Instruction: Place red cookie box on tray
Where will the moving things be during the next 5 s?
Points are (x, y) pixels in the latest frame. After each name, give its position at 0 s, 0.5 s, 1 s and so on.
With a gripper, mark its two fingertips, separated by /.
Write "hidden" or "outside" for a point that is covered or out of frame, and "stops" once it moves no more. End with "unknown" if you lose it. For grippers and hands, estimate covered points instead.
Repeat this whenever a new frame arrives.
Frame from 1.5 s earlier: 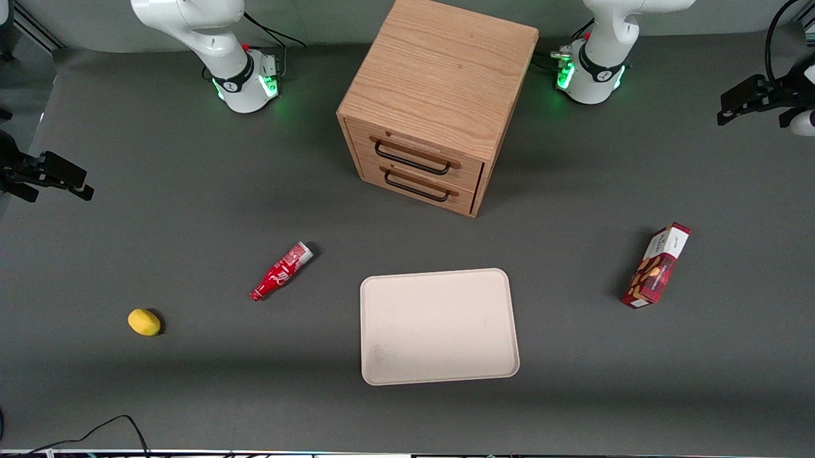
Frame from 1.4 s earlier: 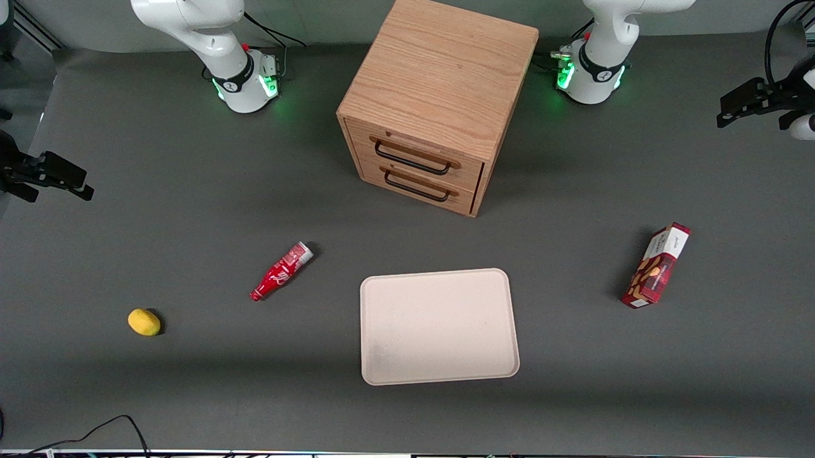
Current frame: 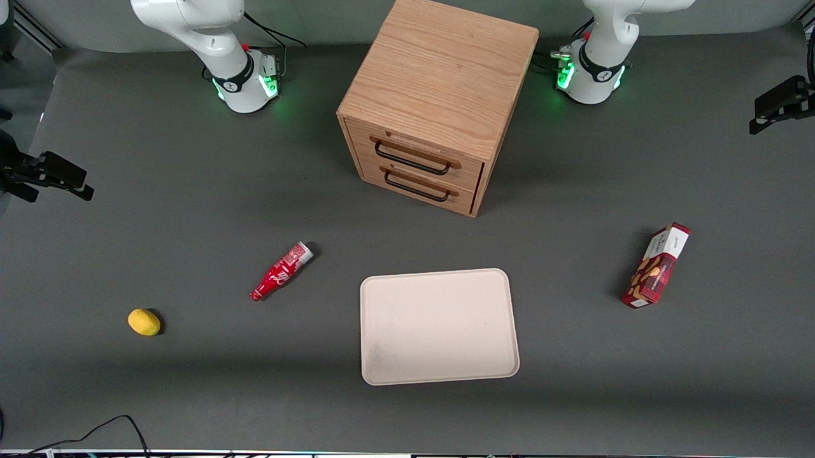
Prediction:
red cookie box: (656, 266) (656, 266) (656, 266) (656, 266) (656, 266) (675, 265) (688, 260) (655, 238) (543, 278) (515, 317) (505, 316)
gripper: (752, 129)/outside (735, 196)/(784, 216) (677, 237)/(714, 255) (646, 257)/(680, 274) (647, 263)/(666, 273) (654, 267)/(662, 271) (692, 262)/(701, 265) (644, 240)/(654, 241) (534, 284)/(544, 283) (508, 321)/(516, 319) (499, 320)/(507, 319)

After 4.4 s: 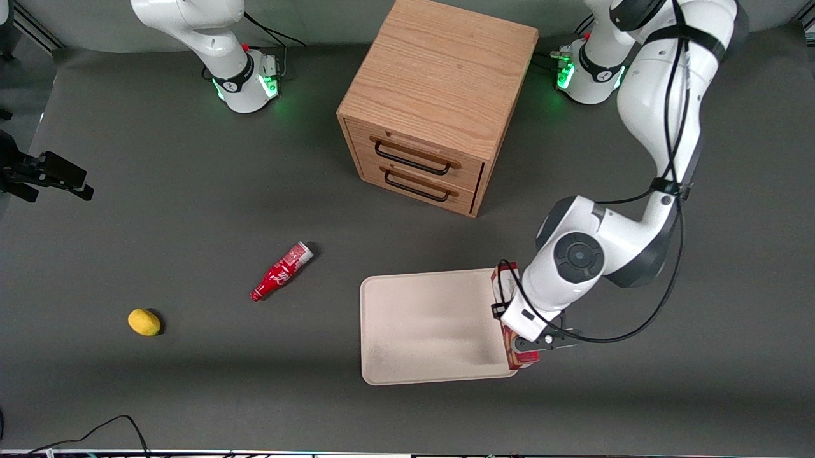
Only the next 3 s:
gripper: (510, 319)/(518, 318) (499, 321)/(507, 320) (497, 317)/(508, 316) (493, 320)/(531, 315) (515, 279)/(560, 268) (659, 208)/(713, 202) (732, 148)/(787, 149)

